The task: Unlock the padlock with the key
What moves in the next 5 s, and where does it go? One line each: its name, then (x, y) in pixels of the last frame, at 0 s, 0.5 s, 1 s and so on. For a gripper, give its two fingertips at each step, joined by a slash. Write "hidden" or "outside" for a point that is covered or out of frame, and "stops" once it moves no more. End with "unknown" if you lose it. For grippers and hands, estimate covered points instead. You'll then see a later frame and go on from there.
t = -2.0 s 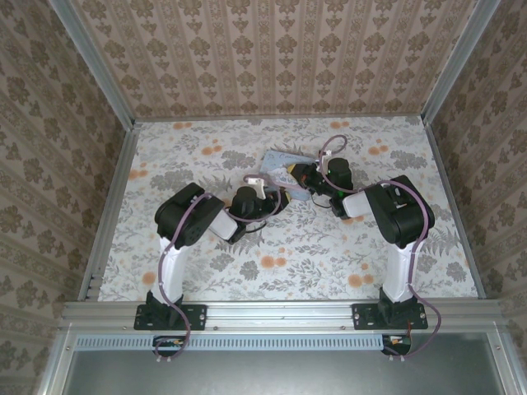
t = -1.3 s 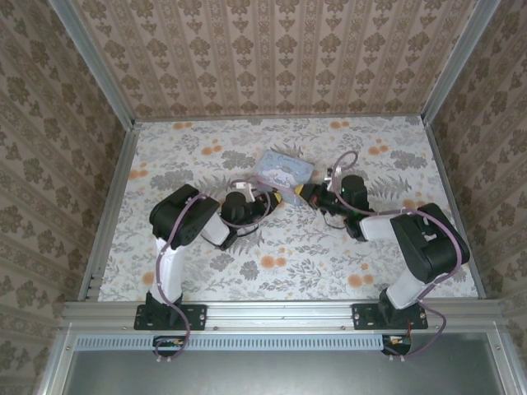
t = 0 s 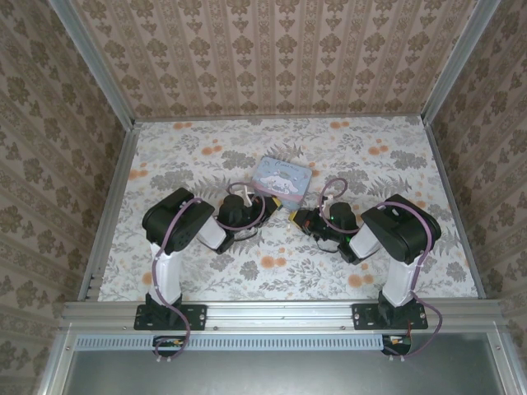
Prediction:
light blue tin box: (281, 182) (284, 182) (287, 183) (287, 181) (287, 179) (286, 177) (285, 174) (284, 171) (282, 169) (280, 167) (276, 165)
small blue padlock: hidden hidden hidden hidden (287, 202) (287, 199) (287, 196) (287, 193) (287, 190) (286, 187) (284, 184)
small silver key: hidden hidden (286, 214) (288, 214) (291, 215) (291, 211) (292, 207) (292, 203) (293, 199) (293, 195) (292, 192)
robot's left gripper: (278, 204)/(279, 204) (283, 205)/(283, 204) (283, 205)/(284, 204) (284, 205)/(284, 204) (286, 201)/(286, 200) (286, 199)/(287, 198) (287, 195)/(287, 194) (286, 191)/(286, 190) (285, 187)/(285, 186) stops
robot's right gripper: (291, 216)/(291, 217) (291, 214)/(291, 214) (291, 213)/(292, 214) (292, 212)/(292, 212) (293, 208)/(293, 208) (295, 204)/(295, 205) (295, 200)/(295, 200) (293, 196)/(293, 196) (294, 189)/(294, 190) (293, 187)/(293, 187) (289, 183)/(289, 184)

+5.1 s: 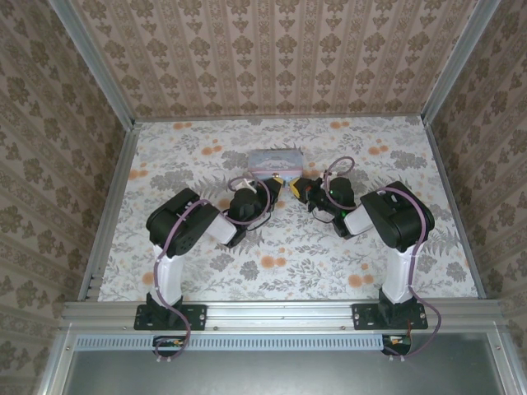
light blue tin box: (276, 165) (275, 164) (278, 165) (284, 171) (292, 180) stops
robot's left gripper: (282, 184)/(283, 183) (283, 182)/(283, 181) (283, 179)/(283, 178) (288, 189)/(289, 188) (290, 202)/(290, 201) (288, 202)/(288, 201) (288, 203)/(289, 202) (288, 204)/(289, 203) (288, 203)/(288, 202) (286, 202)/(287, 201) (284, 208)/(287, 202)
robot's right gripper: (289, 183)/(289, 183) (289, 182)/(289, 183) (286, 180)/(286, 180) (292, 190)/(294, 202) (294, 197)/(301, 204) (290, 218)/(301, 215) (291, 218)/(301, 213) (288, 214)/(295, 209) (291, 208)/(295, 205) (290, 208)/(292, 206) (290, 209)/(301, 209)

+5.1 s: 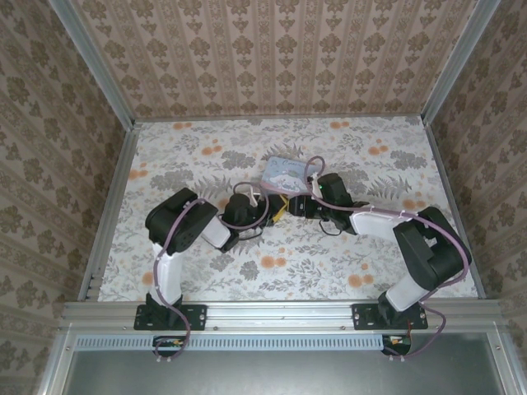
light blue tin box: (289, 179) (286, 173) (286, 172) (283, 171) (280, 170) (278, 169) stops
small blue padlock: hidden (288, 196) (288, 196) (284, 197) (281, 196) (278, 194) (276, 193) stops
small silver key: hidden (291, 205) (290, 205) (285, 205) (281, 204) (279, 203) (278, 202) hidden hidden hidden hidden
robot's left gripper: (283, 209)/(286, 202) (275, 206)/(283, 198) (257, 182)/(270, 175) (252, 190)/(266, 183) (252, 190)/(266, 184) (252, 190)/(266, 184) (252, 191)/(266, 184) (252, 193)/(267, 186) (252, 193)/(267, 186) (252, 194)/(267, 187) (251, 199)/(265, 192)
robot's right gripper: (290, 205)/(301, 206) (294, 181)/(303, 184) (292, 199)/(301, 202) (286, 197)/(291, 198) (285, 200)/(292, 201) (278, 195)/(286, 197) (275, 196)/(281, 197) (272, 199)/(278, 199) (268, 201)/(276, 200) (270, 197)/(274, 197) (277, 196)/(277, 196)

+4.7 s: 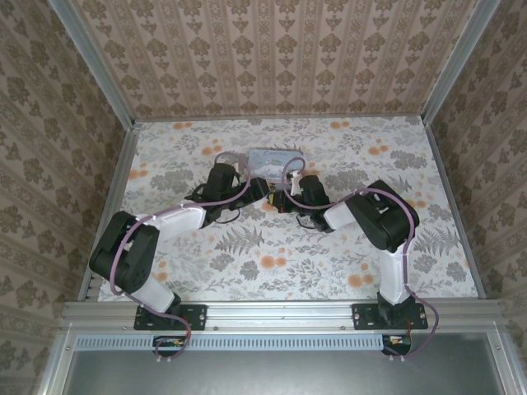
small blue padlock: (273, 192) (275, 194) (277, 196) (278, 198) stops
robot's left gripper: (252, 195)/(267, 188) (254, 201)/(268, 195) (263, 207)/(271, 204) (270, 206)/(274, 204) (275, 205)/(278, 203) (271, 208)/(275, 206) (274, 206)/(277, 204) (276, 204)/(279, 203) (279, 203)/(280, 202) (279, 206)/(279, 206) (277, 207)/(277, 207)
robot's right gripper: (273, 197)/(273, 197) (279, 196)/(279, 196) (280, 195)/(280, 195) (281, 199)/(281, 199) stops

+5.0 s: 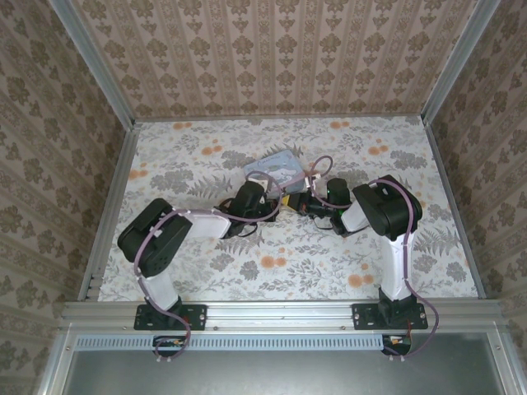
light blue tin box: (275, 174) (273, 175) (273, 175) (273, 175) (273, 175) (274, 175) (276, 176) (278, 177) (278, 177) (282, 177) (288, 177)
small blue padlock: (280, 201) hidden (279, 200) (279, 200) (279, 200) (280, 200) (281, 200) (284, 201) (285, 202) (288, 202) (293, 202)
robot's left gripper: (277, 207)/(277, 207) (281, 206)/(284, 207) (265, 207)/(274, 205) (273, 205)/(281, 202) (276, 208)/(282, 205) (278, 209)/(278, 208) (272, 208)/(281, 208) (251, 190)/(267, 188) (244, 189)/(264, 190) (246, 185)/(267, 189) (252, 184)/(272, 188)
robot's right gripper: (282, 201)/(282, 202) (282, 201)/(282, 201) (281, 201)/(282, 201) (281, 201)/(281, 201) (281, 201)/(281, 201) (281, 201)/(282, 201) (281, 200)/(281, 201) (287, 203)/(287, 203) (288, 202)/(288, 203) (291, 203)/(291, 203) (297, 204)/(297, 204)

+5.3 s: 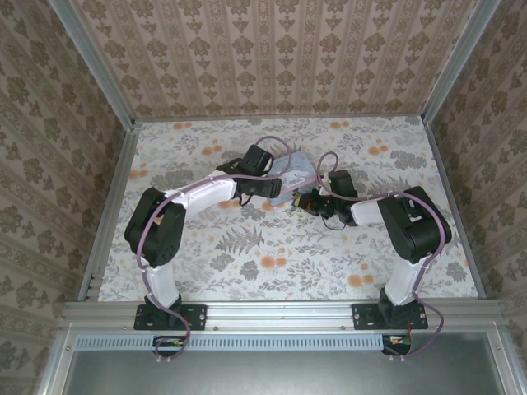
small blue padlock: (295, 202) (296, 199) (304, 190) (316, 182) (313, 189) (299, 206) (286, 222) stops
small silver key: (290, 210) (290, 208) (301, 198) (313, 191) (309, 198) (294, 214) (278, 231) stops
robot's left gripper: (254, 184)/(273, 188) (257, 183)/(275, 187) (262, 180)/(278, 184) (264, 179)/(280, 183) (256, 181)/(277, 185) (245, 181)/(269, 184) (232, 176)/(258, 177) (189, 167)/(219, 163) (143, 179)/(174, 173) (157, 196)/(185, 194) (160, 188)/(188, 188)
robot's right gripper: (298, 203)/(298, 204) (300, 199)/(300, 199) (305, 190)/(305, 191) (322, 177)/(322, 177) (315, 192)/(315, 192) (275, 224)/(275, 224) (294, 218)/(303, 226) (341, 176)/(358, 189) (370, 169)/(396, 180) (368, 186)/(395, 192) (352, 179)/(380, 180)

